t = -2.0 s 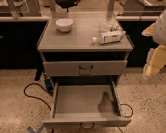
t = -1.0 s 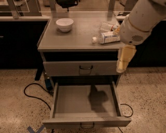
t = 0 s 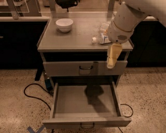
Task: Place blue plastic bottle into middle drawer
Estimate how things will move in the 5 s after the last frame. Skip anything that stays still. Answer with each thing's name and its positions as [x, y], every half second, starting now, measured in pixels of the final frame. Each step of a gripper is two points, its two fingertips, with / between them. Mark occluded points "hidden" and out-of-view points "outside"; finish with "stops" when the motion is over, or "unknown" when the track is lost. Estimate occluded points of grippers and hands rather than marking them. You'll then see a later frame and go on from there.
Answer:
plastic bottle with blue and white label: [109, 38] [109, 38] [107, 36] [106, 35] [107, 36] [107, 36] [107, 37] [107, 37] [108, 38] [108, 39] [108, 41]
robot gripper: [110, 68]/[109, 60] [114, 62]/[112, 54] [115, 57]/[114, 49] [115, 53]/[114, 45] [112, 50]/[112, 42] [109, 49]/[109, 40] [106, 53]/[106, 43] [106, 52]/[106, 41] [106, 51]/[106, 41] stops

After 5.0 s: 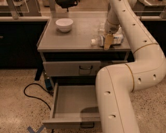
plastic bottle with blue and white label: [108, 41] [112, 33] [123, 18] [134, 8] [137, 13] [138, 7] [140, 2] hidden hidden hidden hidden
robot gripper: [106, 50]/[107, 41] [109, 41]/[109, 34] [118, 28]/[117, 22] [126, 19]/[125, 13] [129, 23]/[128, 17] [130, 18]/[129, 12] [130, 12]/[129, 7] outside outside outside outside

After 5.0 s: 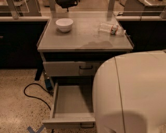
plastic bottle with blue and white label: hidden hidden hidden hidden hidden hidden [110, 0] [92, 1] [83, 0] [88, 1] [101, 0]
robot gripper: outside outside outside outside outside outside [106, 5]/[108, 0] [89, 9]/[92, 3] [78, 6]/[82, 0] [83, 7]/[87, 1] [93, 4]/[97, 0]

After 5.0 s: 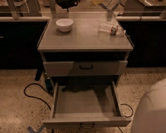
plastic bottle with blue and white label: [101, 0] [102, 1] [107, 4] [108, 6] [107, 9] [103, 5] [100, 4] [102, 26] [104, 48] [103, 60] [97, 65]
robot gripper: [93, 4]/[97, 0] [92, 6]/[97, 1] [95, 13]/[100, 4] [97, 16]/[102, 6] [97, 23]/[101, 9] [85, 27]/[92, 4] [77, 32]/[87, 0] [85, 53]/[92, 14] [93, 73]/[98, 27] [93, 82]/[95, 41] [91, 83]/[92, 48]

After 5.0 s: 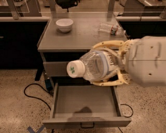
plastic bottle with blue and white label: [97, 65] [90, 66] [91, 63] [92, 74] [92, 78] [92, 78] [92, 80] [93, 82] [94, 90] [94, 96] [94, 97]
robot gripper: [91, 83]/[92, 48] [87, 79]/[88, 53] [88, 76]/[89, 51] [90, 84]/[91, 65] [90, 87]/[92, 70] [90, 86]/[92, 71] [90, 87]/[92, 73] [91, 90]/[93, 76] [92, 97]/[94, 85] [92, 102]/[95, 90] [91, 103]/[94, 92]

